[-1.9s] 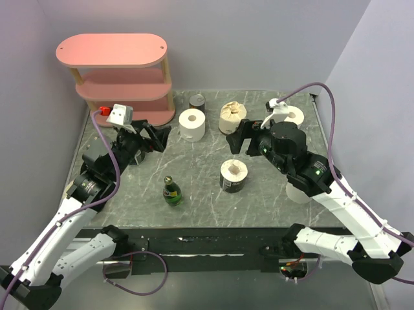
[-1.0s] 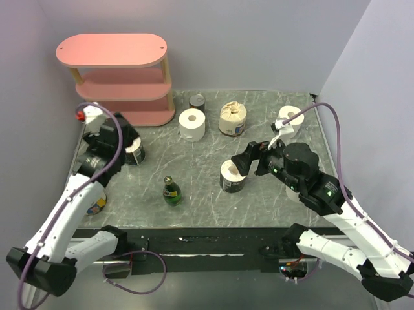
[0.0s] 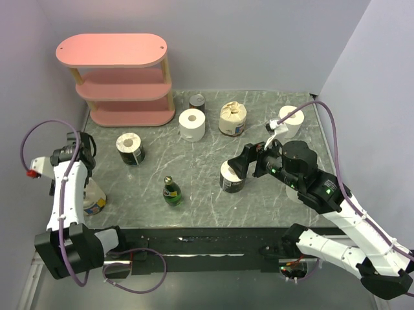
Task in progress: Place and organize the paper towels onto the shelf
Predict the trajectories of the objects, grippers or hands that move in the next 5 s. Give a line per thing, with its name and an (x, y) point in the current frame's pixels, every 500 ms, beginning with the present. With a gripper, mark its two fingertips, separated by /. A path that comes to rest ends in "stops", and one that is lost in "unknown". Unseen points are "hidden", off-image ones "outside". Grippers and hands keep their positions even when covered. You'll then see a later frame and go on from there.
cream-wrapped paper roll with yellow label: (87, 196) (87, 196) (87, 196) (94, 191) (94, 145) (88, 102) (88, 88) (89, 88) (89, 87) (96, 87) (98, 85)
robot's left gripper: (75, 197)/(77, 176) (74, 212)/(74, 191) (81, 208)/(81, 195) (84, 203)/(85, 195) (86, 156)/(90, 149) (73, 104)/(78, 97) (78, 97)/(82, 90) (79, 96)/(83, 89) (79, 94)/(83, 88) (83, 87)/(89, 75) (76, 85)/(83, 70)
robot's right gripper: (229, 161)/(249, 153) (230, 162)/(250, 154) (235, 163)/(254, 155) (235, 163)/(255, 156) (235, 163)/(255, 156) (237, 160)/(257, 153) (234, 157)/(255, 149) (235, 154)/(256, 147) (236, 152)/(258, 145) (236, 151)/(258, 144) (239, 151)/(261, 144)

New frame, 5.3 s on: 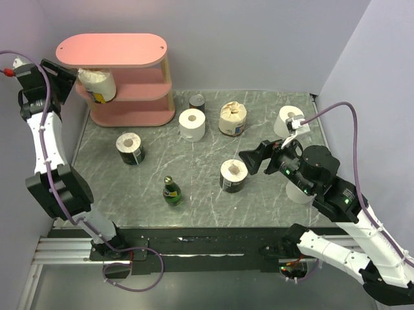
cream-wrapped paper roll with yellow label: (98, 85) (98, 85) (98, 83) (98, 78) (100, 75) stops
cream-wrapped paper roll with blue label: (232, 119) (232, 119) (232, 119) (232, 119) (232, 119) (232, 119) (232, 119) (232, 119) (233, 123) (232, 132) (218, 141)
robot's left gripper: (69, 88)/(77, 73) (89, 98)/(90, 96) (96, 95)/(97, 92) (92, 87)/(94, 84) (91, 98)/(96, 89) (104, 122)/(119, 110) (122, 144)/(141, 136) (116, 142)/(135, 134) (116, 142)/(135, 134) (116, 142)/(135, 134) (131, 144)/(148, 139)
robot's right gripper: (241, 152)/(263, 145) (244, 153)/(265, 146) (241, 152)/(263, 145) (237, 149)/(259, 142) (234, 147)/(255, 141) (242, 124)/(264, 126) (240, 106)/(258, 111) (235, 110)/(251, 115) (236, 115)/(245, 117) (236, 131)/(244, 133) (199, 148)/(210, 147)

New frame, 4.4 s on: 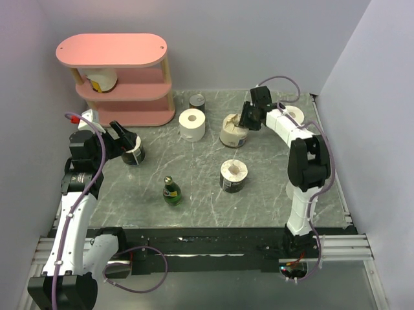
cream-wrapped paper roll with blue label: (234, 130) (221, 139) (208, 147) (196, 155) (197, 155) (199, 154) (200, 154) (200, 154) (182, 137) (151, 108) (129, 88)
robot's left gripper: (116, 142)/(135, 134) (126, 143)/(144, 137) (151, 145)/(167, 141) (165, 147)/(181, 143) (174, 150)/(189, 147) (178, 148)/(195, 145) (180, 148)/(196, 145) (186, 151)/(198, 149) (179, 140)/(187, 139) (116, 101)/(123, 96) (116, 93)/(122, 87)
robot's right gripper: (239, 126)/(246, 128) (205, 147)/(214, 147) (200, 138)/(215, 137) (224, 150)/(241, 147) (234, 146)/(250, 143) (234, 146)/(251, 142) (236, 145)/(253, 142) (238, 146)/(255, 142) (239, 146)/(256, 142) (242, 147)/(259, 143) (243, 146)/(261, 142)

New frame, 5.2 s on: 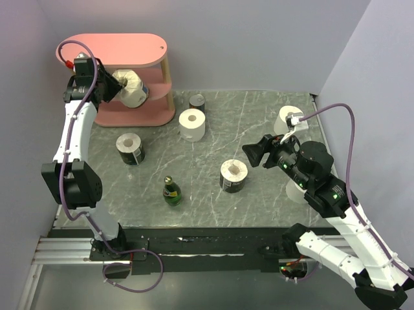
cream-wrapped paper roll with blue label: (130, 88) (131, 84) (133, 86) (133, 86) (133, 86) (133, 83) (137, 77) stops
robot's left gripper: (117, 92)/(123, 86) (118, 87)/(123, 80) (117, 86)/(125, 74) (112, 83)/(123, 69) (113, 95)/(119, 88) (124, 98)/(129, 94) (132, 90)/(137, 85) (123, 102)/(136, 89) (129, 145)/(148, 135) (109, 154)/(126, 141) (112, 160)/(124, 145)
robot's right gripper: (244, 146)/(261, 142) (247, 145)/(264, 141) (250, 145)/(268, 141) (252, 146)/(269, 142) (252, 147)/(269, 143) (248, 145)/(264, 141) (243, 142)/(260, 138) (242, 143)/(259, 139) (245, 160)/(263, 161) (242, 167)/(259, 168) (245, 168)/(261, 168)

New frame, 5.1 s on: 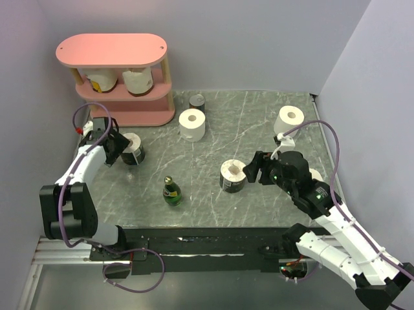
black-wrapped paper roll: (131, 149) (127, 144) (118, 131) (113, 118) (112, 116) (113, 115) (113, 115) (113, 114) (113, 110) (114, 107) (115, 107)
robot's left gripper: (114, 160)/(125, 146) (121, 154)/(126, 148) (105, 136)/(109, 129) (104, 125)/(108, 118) (104, 121)/(109, 110) (96, 120)/(101, 107) (106, 128)/(106, 127) (110, 127)/(111, 126) (108, 118)/(108, 117) (110, 114)/(111, 113) (105, 130)/(109, 116)
robot's right gripper: (244, 168)/(261, 168) (245, 168)/(262, 167) (245, 168)/(262, 167) (244, 168)/(260, 168) (242, 166)/(259, 165) (243, 165)/(259, 165) (244, 166)/(260, 165) (242, 166)/(258, 165) (239, 164)/(255, 163) stops

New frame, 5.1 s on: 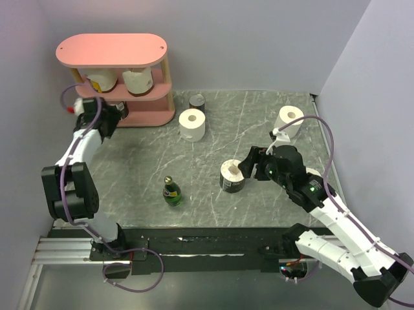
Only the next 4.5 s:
black-wrapped paper roll: (233, 176) (233, 176) (233, 176) (233, 176) (232, 175) (224, 168) (178, 130) (147, 125) (136, 122) (140, 118)
robot's left gripper: (115, 128)/(122, 115) (193, 128)/(209, 125) (214, 153)/(230, 155) (217, 159)/(232, 162) (218, 166)/(232, 169) (220, 166)/(227, 167) (172, 130)/(178, 128) (128, 137)/(132, 132) (125, 128)/(129, 123) (131, 125)/(134, 119)
robot's right gripper: (240, 165)/(257, 165) (251, 168)/(268, 167) (257, 171)/(275, 169) (258, 171)/(276, 169) (258, 171)/(276, 169) (259, 171)/(277, 169) (259, 171)/(277, 169) (258, 172)/(276, 170) (256, 171)/(274, 169) (253, 169)/(270, 167)

